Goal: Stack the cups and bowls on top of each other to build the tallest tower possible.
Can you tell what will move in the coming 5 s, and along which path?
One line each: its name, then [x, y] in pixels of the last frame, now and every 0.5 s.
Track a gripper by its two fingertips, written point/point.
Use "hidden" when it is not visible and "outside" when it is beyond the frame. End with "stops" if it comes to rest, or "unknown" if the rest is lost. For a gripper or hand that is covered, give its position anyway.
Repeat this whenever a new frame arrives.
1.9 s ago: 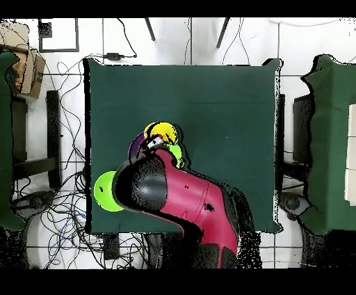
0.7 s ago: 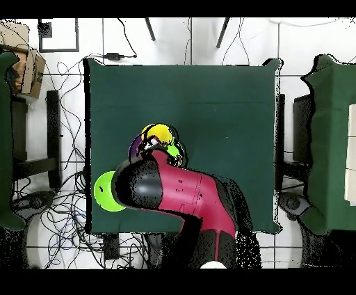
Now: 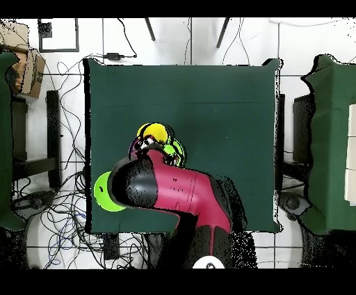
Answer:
yellow cup: [154, 137] [154, 134] [155, 135] [155, 135] [155, 135] [156, 132] [159, 120] [179, 99] [190, 78] [190, 62] hidden
gripper: [166, 142]/[166, 142] [167, 138]/[167, 138] [167, 139]/[167, 139] [167, 140]/[167, 140] [167, 139]/[167, 139] [167, 138]/[168, 138] [162, 131]/[172, 140] [162, 131]/[172, 140] [162, 129]/[172, 138] [181, 111]/[190, 120] [191, 86]/[200, 95]

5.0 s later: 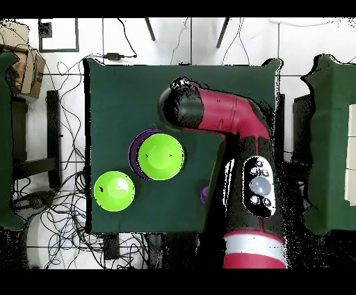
gripper: [191, 85]/[200, 93] [177, 58]/[188, 65] [155, 38]/[167, 40] [162, 34]/[174, 33] [168, 34]/[181, 34] [199, 38]/[212, 37] [260, 68]/[275, 68] [254, 92]/[268, 94] [218, 106]/[232, 107] [199, 100]/[212, 102] [199, 110]/[211, 112]

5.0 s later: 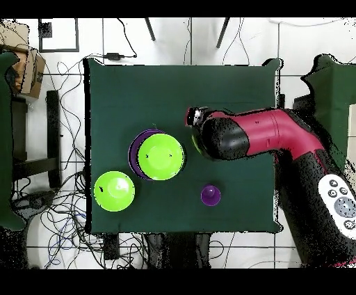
gripper: [199, 110]/[211, 112] [199, 131]/[211, 134] [194, 150]/[206, 152] [194, 151]/[205, 154] [198, 154]/[209, 158] [201, 157]/[212, 161] [200, 159]/[210, 163] [196, 164]/[206, 168] [196, 167]/[205, 171] [199, 165]/[209, 169] [200, 166]/[210, 170]

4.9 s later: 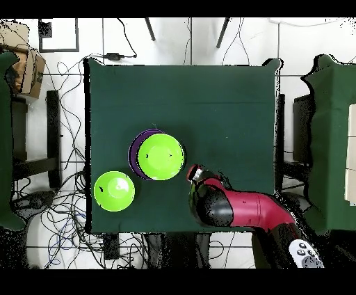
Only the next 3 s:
gripper: [200, 165]/[210, 170] [197, 170]/[207, 175] [197, 177]/[206, 181] [195, 177]/[204, 181] [192, 180]/[201, 184] [191, 188]/[200, 192] [195, 192]/[205, 197]

